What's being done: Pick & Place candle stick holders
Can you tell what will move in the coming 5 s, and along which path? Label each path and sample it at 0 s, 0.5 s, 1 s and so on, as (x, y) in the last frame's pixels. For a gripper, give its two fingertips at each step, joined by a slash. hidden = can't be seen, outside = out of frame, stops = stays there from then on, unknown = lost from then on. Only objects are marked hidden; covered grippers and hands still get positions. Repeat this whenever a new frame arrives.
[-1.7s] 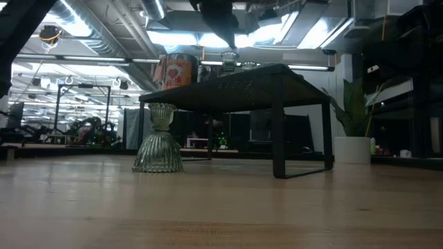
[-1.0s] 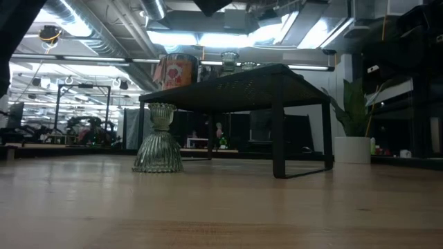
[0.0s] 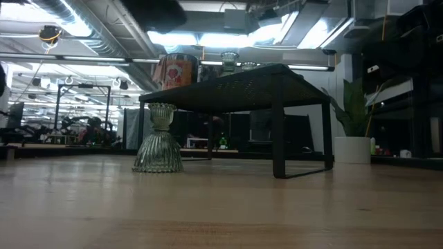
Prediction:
robot's left gripper: (147, 30)/(147, 30) (113, 46)/(113, 45) (131, 80)/(124, 75) (142, 95)/(130, 87) (160, 97)/(149, 85) (158, 109)/(144, 103) (168, 108)/(158, 102) (175, 115)/(165, 109) (173, 116)/(164, 111) stops

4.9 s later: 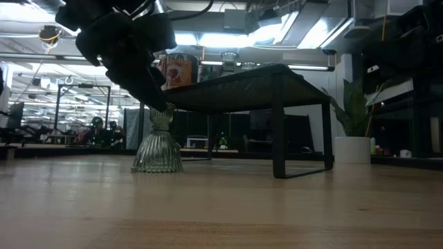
ribbed clear glass candlestick holder: (158, 139) (161, 98) (165, 57) (177, 56) (188, 56) (194, 59) (195, 65) (197, 68) (199, 67) stops
robot's left gripper: (170, 115)/(164, 111) (167, 86)/(161, 75) (177, 38)/(173, 20) (191, 26)/(191, 9) (195, 38)/(197, 27) (198, 48)/(200, 40) (199, 55)/(201, 47) (204, 54)/(206, 45) (206, 55)/(208, 46) (209, 53)/(212, 42) (210, 53)/(213, 36)

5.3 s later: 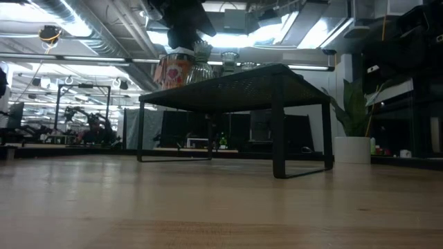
robot's left gripper: (210, 53)/(214, 36) (200, 33)/(200, 13) (175, 25)/outside (129, 39)/(89, 4) (70, 61)/outside (16, 80)/outside outside (1, 144)/outside (13, 158)/outside (15, 160)/outside outside

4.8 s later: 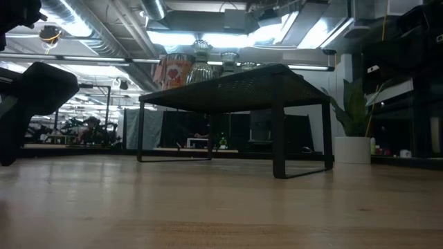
round pink patterned candle tin: hidden hidden hidden hidden (88, 52) (167, 41) (176, 45) (184, 41) (200, 27) (213, 15) (221, 8)
robot's left gripper: (5, 162)/outside outside outside (19, 126)/outside (128, 66)/(82, 23) (179, 61)/(177, 25) (182, 64)/(184, 31) (189, 64)/(194, 32) (204, 54)/(212, 18) (220, 28)/outside (232, 4)/outside

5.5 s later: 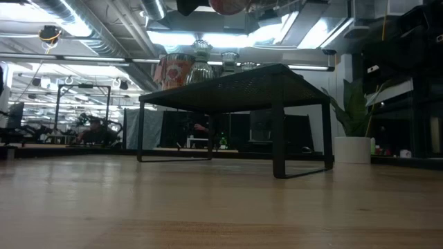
round pink patterned candle tin: (229, 1) (228, 1) (228, 0) (232, 0) (242, 1) (255, 9) (257, 22) (253, 35) (248, 48) (247, 53) (247, 54)
robot's left gripper: (233, 4)/outside (233, 3)/outside (231, 0)/outside (231, 2)/outside outside (258, 11)/outside (252, 45)/(270, 20) (246, 53)/(262, 35) (244, 58)/(260, 42) stops

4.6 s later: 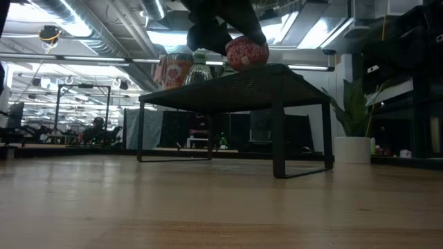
round pink patterned candle tin: (247, 53) (246, 54) (246, 55) (246, 55) (248, 58) (251, 61) stops
robot's left gripper: (245, 58)/(261, 43) (245, 58)/(261, 43) (244, 59)/(261, 44) (244, 59)/(261, 44) (243, 58)/(261, 45) (244, 58)/(263, 43) (244, 56)/(265, 39) (259, 16)/outside outside outside outside

